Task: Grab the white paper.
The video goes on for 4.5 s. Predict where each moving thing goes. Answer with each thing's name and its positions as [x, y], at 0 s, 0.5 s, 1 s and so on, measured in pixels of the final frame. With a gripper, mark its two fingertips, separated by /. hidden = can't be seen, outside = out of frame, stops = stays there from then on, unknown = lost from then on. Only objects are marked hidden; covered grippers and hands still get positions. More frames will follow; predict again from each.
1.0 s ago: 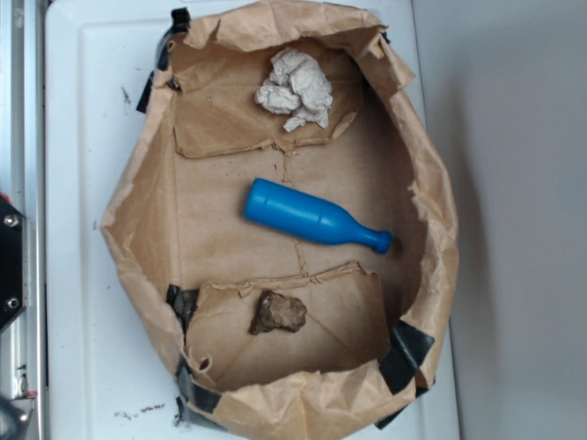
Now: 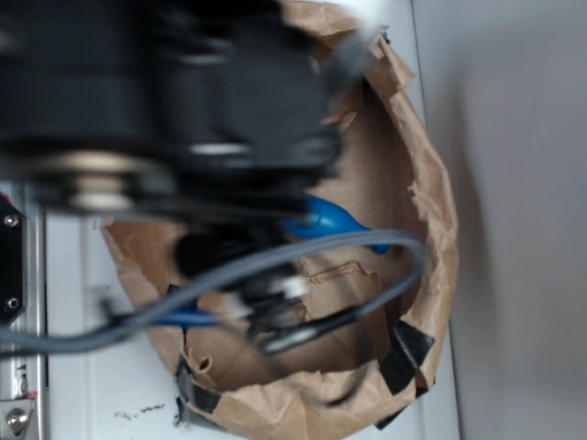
black robot gripper: [268, 290]/[229, 133] [318, 281]/[287, 129] [339, 233]/[284, 112] [310, 186]/[253, 83] [293, 162]/[241, 66] [291, 145]/[242, 56] [314, 135]/[267, 53] [329, 132]/[292, 70] [323, 115]/[306, 87] [323, 117]/[305, 90]

